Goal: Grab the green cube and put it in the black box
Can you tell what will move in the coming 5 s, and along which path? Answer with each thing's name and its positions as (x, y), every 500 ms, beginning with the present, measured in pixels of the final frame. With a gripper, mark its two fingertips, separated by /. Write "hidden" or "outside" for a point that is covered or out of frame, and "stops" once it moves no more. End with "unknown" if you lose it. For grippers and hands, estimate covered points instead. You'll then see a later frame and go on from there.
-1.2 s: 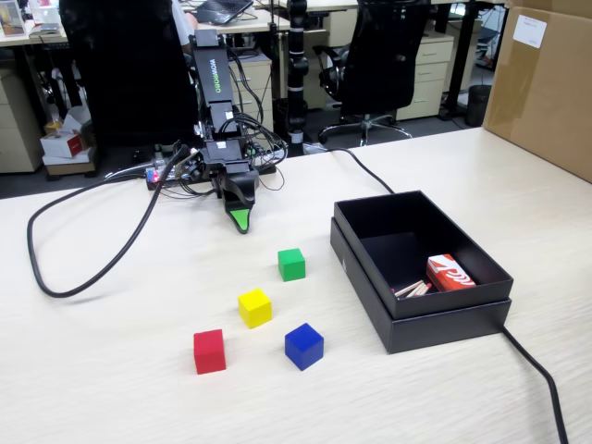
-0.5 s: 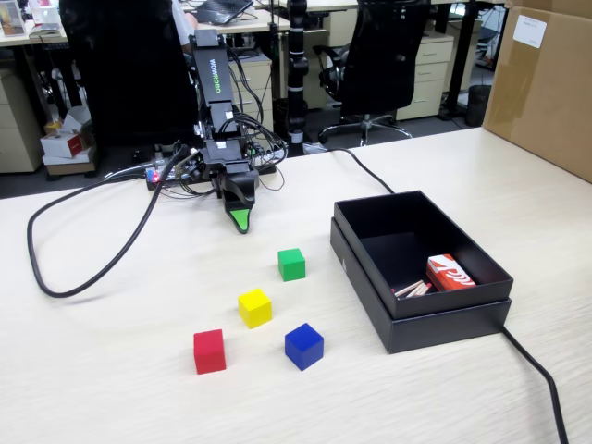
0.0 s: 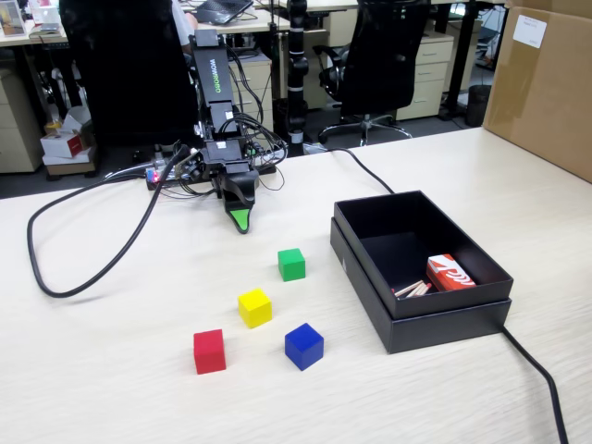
green cube: (291, 265) (291, 265) (291, 265) (291, 265) (291, 265) (291, 265) (292, 265) (293, 266) (300, 243) (352, 175) (384, 226)
black robot gripper: (244, 231)/(250, 207) (244, 231)/(250, 207) (244, 231)/(250, 207) (247, 228)/(250, 209) (262, 224)/(264, 212) (285, 237)/(290, 235) (289, 259)/(298, 272) (290, 262)/(300, 280) (301, 244)/(308, 256) (353, 176)/(367, 182) (381, 226)/(396, 232)

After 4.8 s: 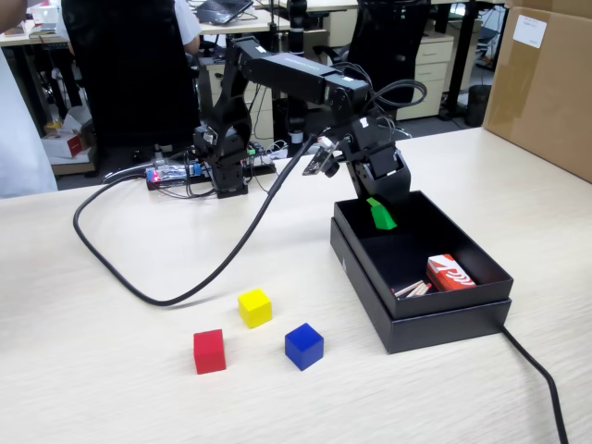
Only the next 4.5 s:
green cube: (386, 215) (380, 244) (381, 253) stops
black robot gripper: (384, 215)/(399, 220) (376, 243)/(391, 250) (372, 238)/(394, 241) (327, 230)/(342, 228) (283, 222)/(290, 216) (239, 215)/(238, 204) (242, 224)/(244, 205) (245, 231)/(249, 206) stops

